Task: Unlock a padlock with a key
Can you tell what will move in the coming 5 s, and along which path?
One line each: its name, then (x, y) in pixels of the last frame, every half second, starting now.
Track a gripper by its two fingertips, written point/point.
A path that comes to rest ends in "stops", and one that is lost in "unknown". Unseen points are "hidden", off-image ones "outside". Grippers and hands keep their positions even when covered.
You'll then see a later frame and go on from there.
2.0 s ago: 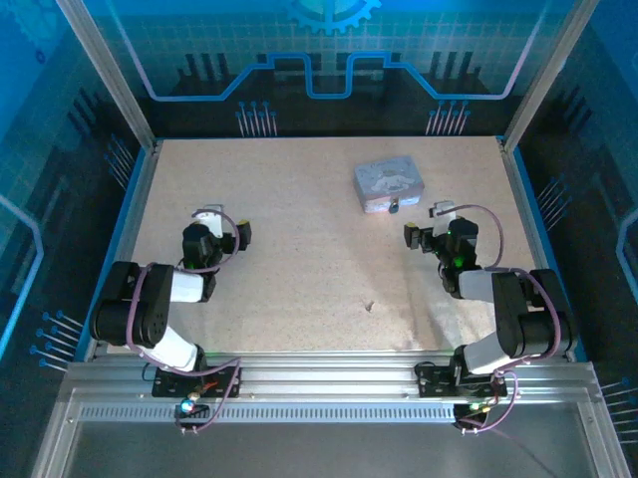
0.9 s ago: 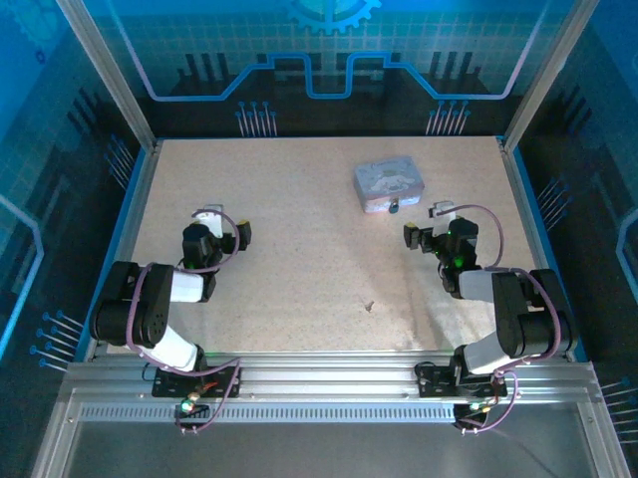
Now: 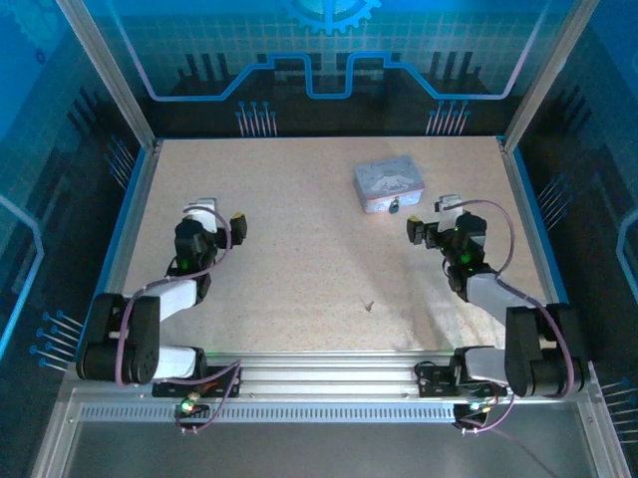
light blue tin box: (389, 184) (389, 184) (389, 184) (389, 184) (381, 187) (373, 190) (365, 193) (339, 204) (329, 216) stops
small metal padlock: (394, 207) (394, 207) (394, 207) (394, 207) (383, 211) (373, 215) (365, 217) (333, 227) (321, 241) stops
robot's left gripper: (200, 212)/(235, 212) (211, 194)/(243, 185) (281, 192)/(310, 186) (326, 189)/(352, 184) (343, 189)/(363, 182) (343, 190)/(364, 184) (335, 193)/(356, 187) (307, 200)/(330, 194) (295, 209)/(321, 202) (269, 216)/(296, 207) (272, 252)/(298, 244)
robot's right gripper: (416, 217)/(450, 214) (417, 194)/(448, 197) (415, 177)/(440, 187) (405, 171)/(426, 182) (402, 169)/(416, 178) (387, 184)/(402, 192) (378, 190)/(394, 197) (350, 209)/(367, 213) (338, 226)/(358, 229) (352, 230)/(378, 233) (360, 282)/(387, 284)

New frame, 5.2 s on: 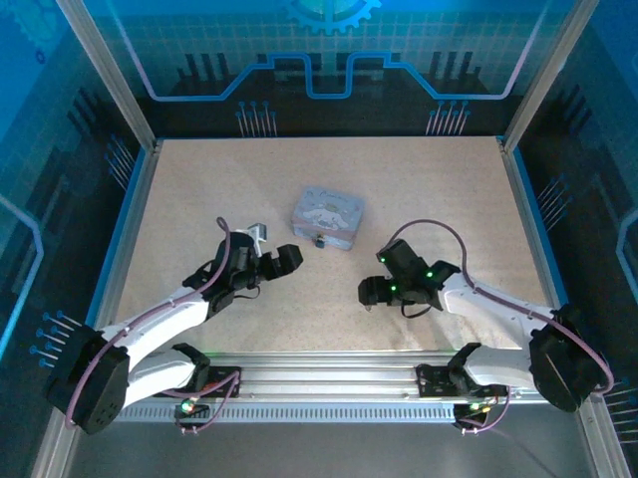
small silver key: (370, 306) hidden hidden hidden hidden hidden (358, 270) (347, 267) (333, 265) stops
robot's left gripper: (273, 258)/(299, 250) (276, 258)/(300, 249) (275, 259)/(300, 250) (275, 259)/(300, 250) (275, 259)/(300, 250) (275, 260)/(300, 250) (290, 253)/(309, 242) (317, 248)/(327, 244) (328, 253)/(334, 252) (332, 252)/(332, 252) (333, 247)/(333, 247)
robot's right gripper: (364, 293)/(388, 294) (362, 306)/(381, 306) (365, 307)/(378, 306) (367, 309)/(376, 308) (367, 309)/(372, 308) (368, 301)/(369, 301) (361, 274)/(361, 274) (344, 265)/(345, 264) (333, 265)/(334, 265) (333, 266)/(334, 266) (340, 261)/(346, 253)

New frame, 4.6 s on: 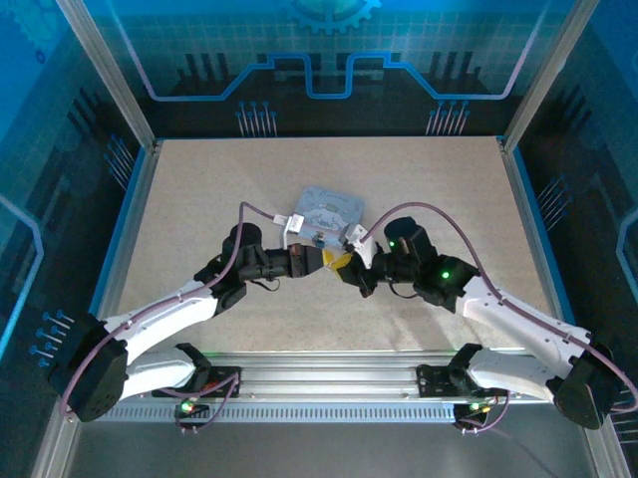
small silver key: (330, 264) (331, 261) (331, 260) (332, 258) (331, 258) (332, 259) (336, 260) (342, 252) (338, 228) (328, 209) (322, 208)
robot's left gripper: (332, 252)/(332, 252) (333, 246)/(333, 246) (333, 244)/(333, 244) (332, 243)/(332, 243) (331, 244)/(331, 244) (331, 245)/(331, 245) (325, 243)/(331, 245) (297, 251)/(319, 255) (287, 263)/(315, 266) stops
robot's right gripper: (334, 266)/(335, 265) (339, 260)/(345, 252) (332, 258)/(336, 252) (330, 260)/(333, 256) (331, 260)/(332, 259) (336, 259)/(336, 259) (341, 259)/(341, 259) (347, 261)/(347, 261) (343, 233)/(344, 233) (331, 212)/(331, 212) (325, 210)/(326, 210)

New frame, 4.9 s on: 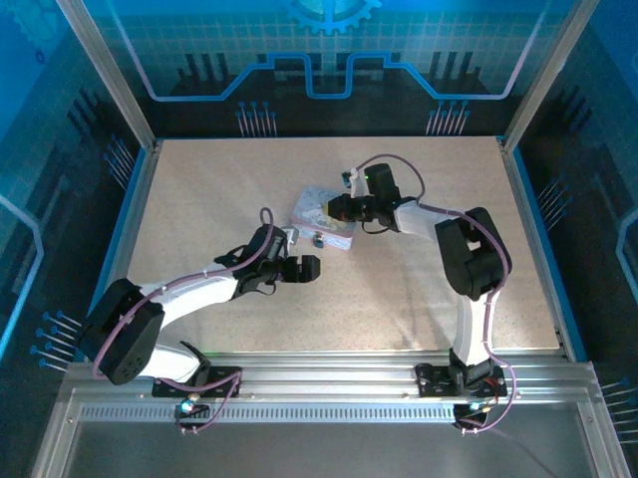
light blue tin box: (326, 217) (323, 223) (321, 228) (322, 230) (322, 231) (322, 231) (322, 231) (323, 230) (325, 233) (328, 236) (330, 239)
small metal padlock: (318, 242) (312, 246) (308, 250) (307, 251) (306, 252) (306, 252) (307, 253) (310, 253) (314, 255) (318, 257) (318, 259)
small silver key: (323, 206) (319, 215) (315, 223) (314, 225) (314, 228) (314, 228) (315, 227) (316, 227) (324, 242) (332, 256) (337, 283)
robot's left gripper: (289, 262)/(316, 263) (290, 259)/(315, 262) (290, 259)/(314, 265) (287, 253)/(307, 259) (294, 252)/(311, 257) (302, 248)/(316, 253) (308, 250)/(318, 254) (313, 252)/(319, 254) (313, 257)/(319, 258) (318, 259)/(323, 258) (320, 260)/(325, 259)
robot's right gripper: (326, 210)/(326, 210) (323, 213)/(323, 213) (317, 228)/(318, 228) (317, 231)/(318, 231) (317, 231)/(318, 231) (317, 231)/(318, 231) (318, 230)/(318, 230) (319, 230)/(319, 230) (325, 233)/(325, 232) (335, 253)/(336, 253) (342, 286)/(343, 286)

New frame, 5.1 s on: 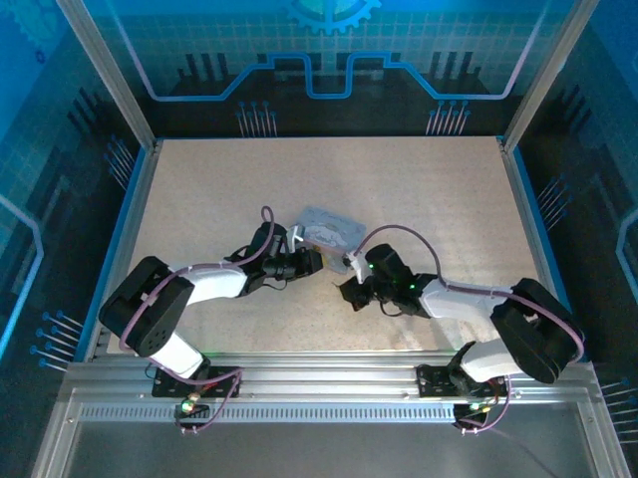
small silver key: (336, 285) (333, 277) (332, 275) (331, 273) (331, 272) (332, 273) (333, 273) (333, 273) (332, 272) stops
robot's right gripper: (341, 287)/(341, 287) (336, 279)/(336, 278) (336, 277)/(337, 277) (336, 275)/(337, 275) (334, 273)/(334, 273) (335, 273)/(335, 273) (338, 276)/(339, 275) (338, 276)/(339, 275) (336, 273)/(337, 273) stops

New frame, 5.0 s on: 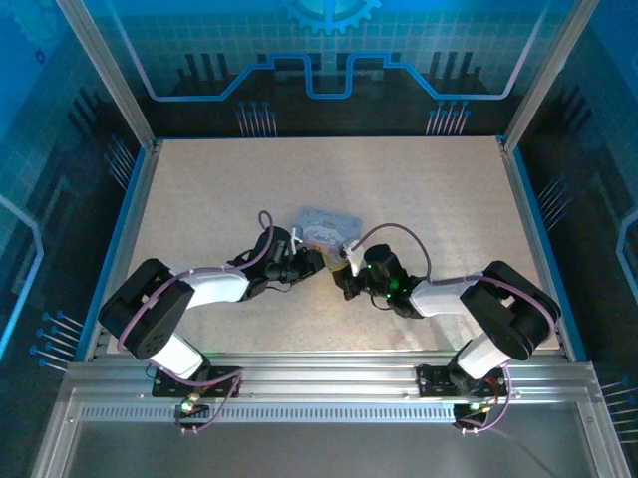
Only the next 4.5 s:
light blue tin box: (327, 238) (326, 237) (325, 236) (323, 235) (322, 235) (320, 234) (319, 234) (318, 234) stops
small silver key: (330, 269) (330, 268) (330, 266) (329, 265) (328, 263) (327, 261) (326, 260) (326, 259) (324, 258) (322, 256)
robot's right gripper: (333, 270)/(334, 270) (333, 269)/(334, 268) (331, 266)/(332, 266) (332, 265)/(333, 265) (331, 263)/(331, 263) (331, 262)/(331, 262) (330, 260)/(330, 260) (329, 259)/(329, 259) (327, 259)/(327, 259) (324, 255)/(325, 255)

